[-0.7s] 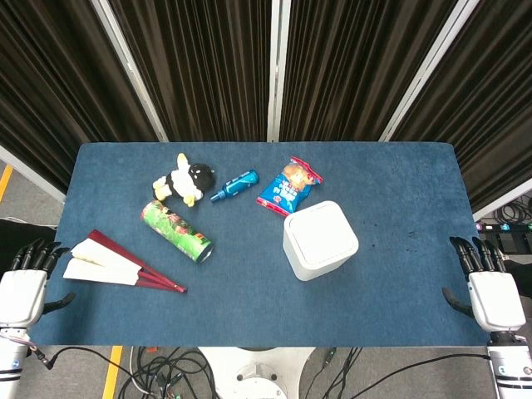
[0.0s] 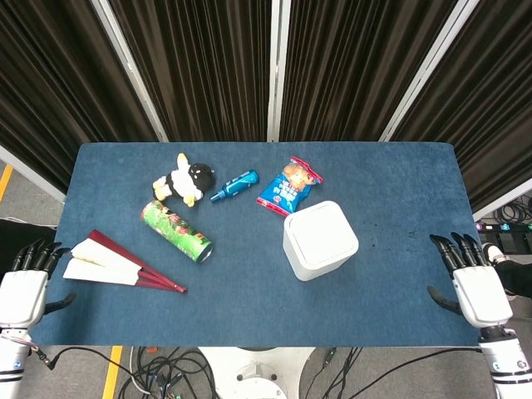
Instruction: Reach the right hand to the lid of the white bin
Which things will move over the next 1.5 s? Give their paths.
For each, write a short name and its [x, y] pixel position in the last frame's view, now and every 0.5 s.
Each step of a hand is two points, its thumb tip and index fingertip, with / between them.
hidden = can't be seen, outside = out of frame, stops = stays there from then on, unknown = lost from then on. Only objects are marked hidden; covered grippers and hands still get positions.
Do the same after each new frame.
right robot hand: [429, 288]/[431, 236] [371, 270]/[356, 238] [340, 271]/[322, 244] [343, 266]/[327, 239]

